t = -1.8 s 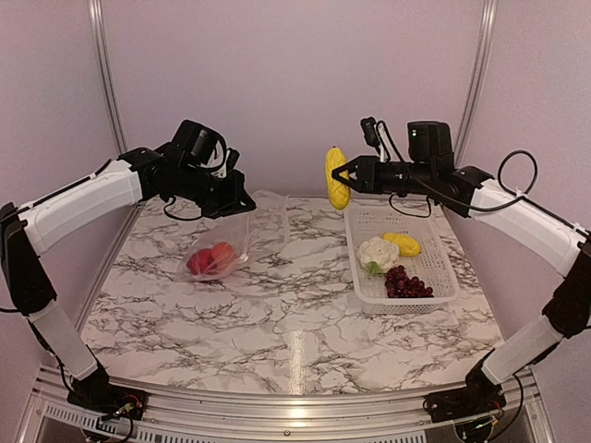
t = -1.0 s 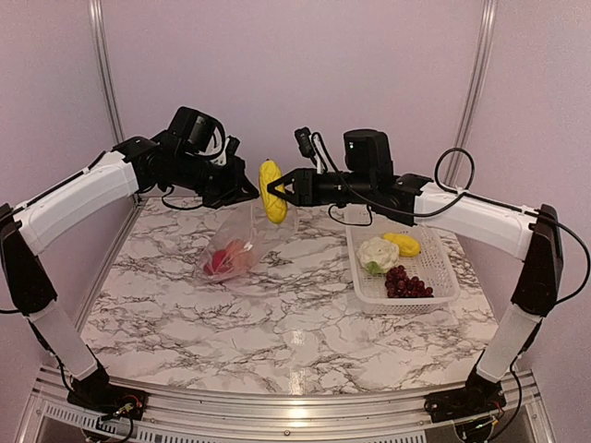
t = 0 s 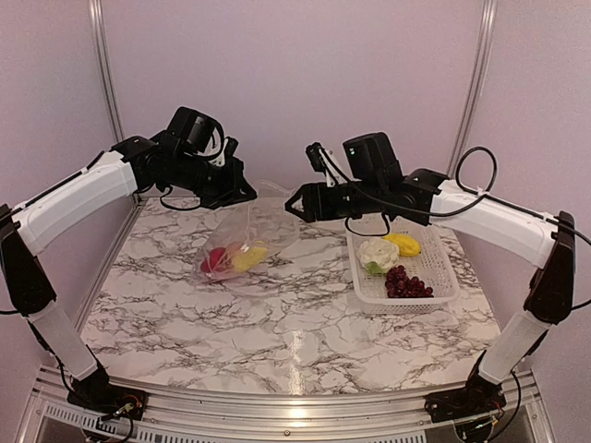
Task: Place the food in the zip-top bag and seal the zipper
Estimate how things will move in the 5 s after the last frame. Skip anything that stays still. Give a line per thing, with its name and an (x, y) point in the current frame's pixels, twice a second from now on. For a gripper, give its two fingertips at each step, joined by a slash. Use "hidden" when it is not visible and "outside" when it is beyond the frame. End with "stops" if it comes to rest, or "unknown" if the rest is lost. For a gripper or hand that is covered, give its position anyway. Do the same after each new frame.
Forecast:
clear zip-top bag: (248, 237) (250, 240) (257, 213) (249, 223) (252, 224) (253, 229) (253, 230) (253, 230) (254, 231) stops
yellow corn cob: (248, 258) (248, 261) (253, 256) (243, 268) (245, 269) (247, 272) (248, 273) stops
yellow oblong squash: (402, 245) (402, 245) (402, 245) (402, 245) (402, 245) (402, 245) (402, 245) (401, 244) (402, 246) (408, 252) (410, 255)
red fruit: (214, 260) (215, 261) (254, 248) (235, 261) (234, 261) (234, 265) stops
orange peach: (237, 254) (240, 254) (274, 234) (254, 241) (256, 242) (258, 246) (259, 247) stops
robot's left gripper: (255, 196)/(255, 196) (253, 203)/(253, 203) (235, 168)/(235, 168) (233, 190)/(233, 190) (233, 192)/(233, 192) (234, 200)/(234, 200) (233, 202)/(233, 202) (233, 202)/(233, 202) (234, 202)/(234, 202) (238, 206)/(238, 206) (240, 206)/(240, 206)
robot's right gripper: (286, 207)/(305, 206) (288, 239)/(288, 239) (271, 201)/(271, 201) (265, 191)/(277, 195) (360, 170)/(376, 177) (400, 207)/(415, 215) (392, 221)/(409, 227) (388, 228)/(407, 234) (388, 236)/(407, 240) (395, 238)/(415, 244) (405, 231)/(421, 233)

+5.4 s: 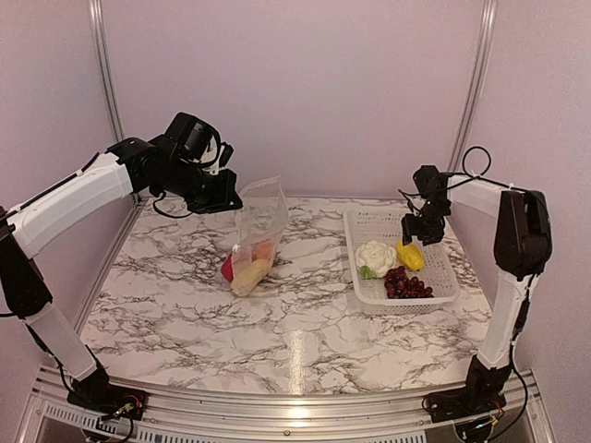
yellow oblong squash: (410, 255) (409, 256) (409, 257) (411, 249) (393, 211) (351, 176) (296, 168) (272, 178) (268, 203) (261, 254) (262, 261)
robot's left gripper: (240, 206)/(240, 206) (240, 206)/(240, 206) (240, 207)/(240, 207) (241, 208)/(241, 208) (245, 211)/(245, 211) (250, 210)/(250, 210) (252, 206)/(252, 206) (253, 194)/(253, 194) (252, 195)/(252, 195) (250, 197)/(250, 197) (250, 202)/(250, 202)
robot's right gripper: (404, 244)/(423, 244) (400, 251)/(420, 251) (397, 256)/(416, 256) (399, 252)/(416, 253) (383, 208)/(401, 210) (348, 173)/(364, 175) (285, 166)/(300, 165) (262, 175)/(278, 173) (253, 189)/(272, 187) (265, 186)/(287, 186) (282, 209)/(299, 208)

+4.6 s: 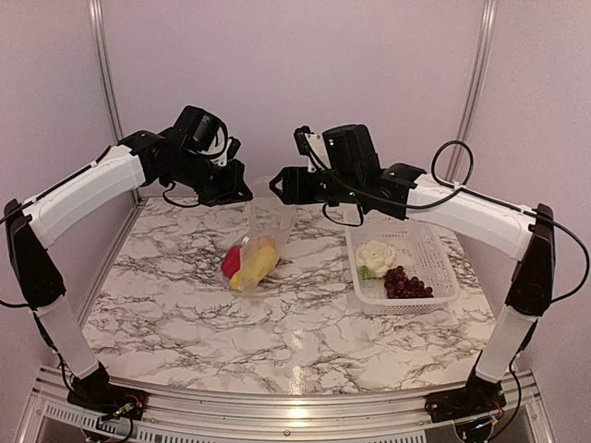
clear zip-top bag: (261, 235) (261, 236) (260, 217) (255, 224) (248, 227) (245, 228) stops
yellow corn cob: (249, 273) (249, 274) (270, 270) (257, 272) (235, 271) (226, 270) stops
yellow oblong squash: (260, 262) (262, 260) (257, 253) (243, 261) (227, 260) (220, 260) stops
red fruit: (235, 262) (235, 262) (268, 250) (251, 258) (226, 261) (215, 262) stops
orange peach: (265, 246) (267, 248) (283, 237) (268, 243) (248, 243) (239, 245) stops
robot's left gripper: (250, 198)/(250, 198) (249, 202)/(249, 202) (228, 179)/(228, 179) (230, 175)/(230, 175) (231, 175)/(231, 175) (236, 187)/(236, 187) (235, 191)/(235, 191) stops
robot's right gripper: (271, 186)/(293, 185) (284, 213)/(294, 212) (273, 176)/(275, 176) (264, 188)/(275, 188) (329, 160)/(345, 165) (383, 202)/(400, 212) (374, 231)/(397, 241) (372, 236)/(396, 246) (371, 242)/(394, 250) (373, 245)/(397, 253) (382, 237)/(406, 247)

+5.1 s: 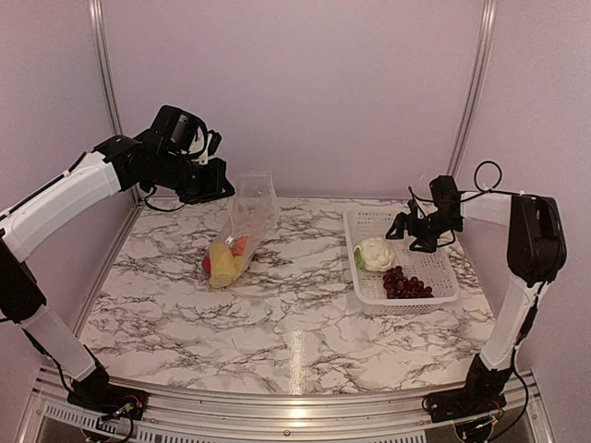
white cauliflower: (374, 255) (375, 256) (368, 256) (371, 227) (381, 217) (392, 229) (394, 232) (395, 232) (391, 232) (389, 231) (379, 229)
robot's left gripper: (232, 192)/(232, 192) (230, 194)/(230, 194) (228, 195)/(228, 195) (228, 196)/(228, 196) (231, 197)/(231, 197) (237, 203)/(237, 203) stops
robot's right gripper: (386, 237)/(409, 248) (379, 244)/(398, 258) (373, 247)/(383, 259) (382, 229)/(387, 236) (387, 210)/(397, 213) (392, 192)/(406, 196) (402, 228)/(424, 238) (393, 223)/(414, 237) (387, 217)/(405, 234) (385, 217)/(402, 233) (381, 219)/(393, 227)

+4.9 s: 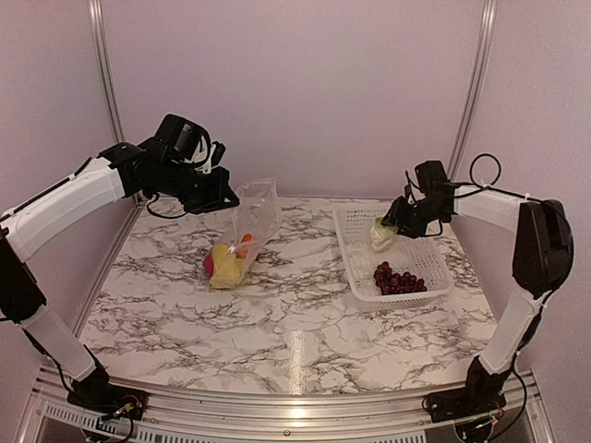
clear zip-top bag: (244, 234) (245, 235) (246, 235) (245, 232) (242, 231) (238, 231) (235, 231) (237, 230) (237, 230) (240, 230) (238, 218)
white cauliflower: (385, 234) (335, 193) (281, 175) (265, 190) (261, 199) (254, 205) (242, 214) (237, 243) (236, 250) (242, 251) (241, 238)
robot's left gripper: (237, 203)/(237, 203) (239, 205)/(239, 205) (241, 205)/(241, 205) (239, 194)/(239, 194) (238, 190)/(238, 190) (233, 180)/(233, 180) (233, 181)/(233, 181) (233, 180)/(233, 180) (234, 182)/(234, 182) (237, 186)/(237, 186) (229, 164)/(229, 164)
robot's right gripper: (382, 222)/(395, 230) (346, 181)/(358, 187) (282, 166)/(292, 171) (264, 184)/(275, 189) (257, 187)/(270, 192) (255, 200)/(270, 205) (237, 204)/(261, 212) (255, 186)/(284, 196) (269, 211)/(285, 217) (270, 199)/(271, 200) (267, 186)/(276, 192)

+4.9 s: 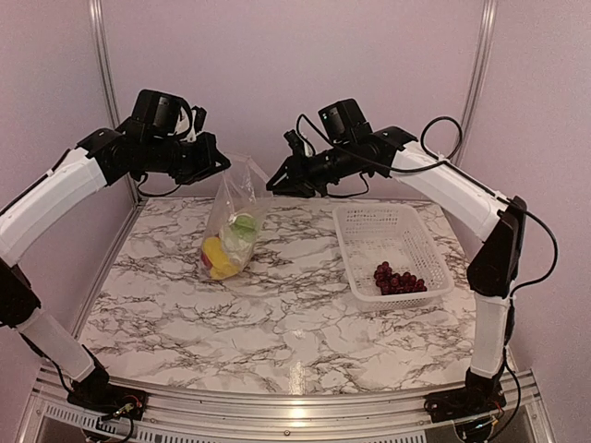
clear zip-top bag: (236, 217) (250, 227) (251, 230) (250, 214) (255, 237) (256, 242) stops
yellow corn cob: (229, 266) (238, 267) (240, 268) (249, 258) (246, 270) stops
yellow oblong squash: (217, 255) (226, 259) (229, 261) (228, 250) (224, 262) stops
orange peach: hidden (254, 238) (256, 240) (269, 231) (257, 241) stops
white cauliflower: (239, 236) (252, 248) (256, 251) (251, 239) (258, 260) (260, 265) stops
robot's left gripper: (229, 165)/(229, 165) (237, 189)/(237, 189) (238, 196)/(238, 196) (228, 162)/(228, 162) (240, 197)/(240, 197) stops
robot's right gripper: (268, 188)/(274, 191) (271, 190)/(284, 196) (279, 211)/(279, 211) (277, 193)/(277, 193) (272, 188)/(286, 195) (338, 175)/(369, 182) (377, 246)/(399, 246) (380, 269)/(403, 262) (379, 277)/(403, 267) (381, 286)/(397, 278) (380, 268)/(386, 266)

